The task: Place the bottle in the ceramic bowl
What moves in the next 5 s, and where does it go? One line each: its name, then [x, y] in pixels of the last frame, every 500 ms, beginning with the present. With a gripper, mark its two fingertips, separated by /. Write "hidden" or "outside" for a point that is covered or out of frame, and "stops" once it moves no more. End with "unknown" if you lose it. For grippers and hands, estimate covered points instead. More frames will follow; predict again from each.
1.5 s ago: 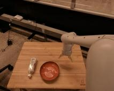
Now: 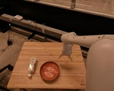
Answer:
small white plastic bottle: [32, 67] [32, 67] [32, 67] [32, 67] [32, 67] [32, 67] [32, 67] [32, 67] [32, 67] [32, 65] [35, 61]
robot's right gripper: [60, 59]/[72, 62] [60, 59]/[72, 62] [58, 59]/[71, 62] [46, 60]/[58, 61] [36, 64]/[49, 63] [30, 66]/[43, 64] [25, 68]/[38, 65] [25, 68]/[38, 65] [27, 68]/[37, 66] [31, 66]/[35, 66] [35, 61]/[36, 61]

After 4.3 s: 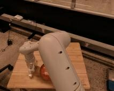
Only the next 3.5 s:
small white plastic bottle: [32, 67] [32, 63] [40, 58] [45, 61] [50, 64] [54, 66] [51, 67] [49, 67]
robot's right gripper: [30, 68]/[36, 66] [33, 64]/[34, 63] [40, 58]/[41, 58] [48, 59]/[49, 59] [51, 63]/[58, 62] [48, 66]/[60, 65] [46, 68]/[59, 66] [46, 68]/[58, 66]

